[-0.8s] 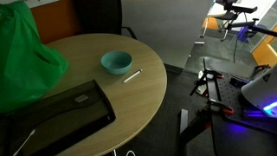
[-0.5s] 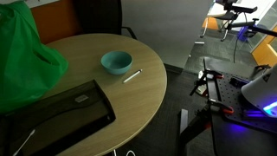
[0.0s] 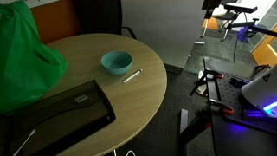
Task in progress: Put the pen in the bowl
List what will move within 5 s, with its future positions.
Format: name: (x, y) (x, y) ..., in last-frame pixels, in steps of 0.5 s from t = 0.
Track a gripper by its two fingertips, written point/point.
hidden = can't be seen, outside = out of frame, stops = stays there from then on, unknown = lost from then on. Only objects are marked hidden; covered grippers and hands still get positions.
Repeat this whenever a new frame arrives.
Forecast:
white pen: (132, 76) (132, 76) (132, 76) (132, 76) (132, 76) (132, 76) (132, 76) (132, 77) (131, 74) (126, 68) (117, 59)
teal bowl: (116, 62) (116, 62) (116, 62) (116, 62) (116, 62) (116, 62) (114, 61) (113, 60) (112, 60) stops
black robot gripper: (203, 9)/(207, 19) (171, 31)/(178, 44) (155, 42)/(167, 55) (154, 47)/(166, 59) (145, 56)/(156, 67) (137, 65)/(146, 74) (133, 71)/(139, 78) (135, 75)/(137, 77) (133, 72)/(135, 74) (129, 66)/(131, 68) (120, 57)/(122, 59)

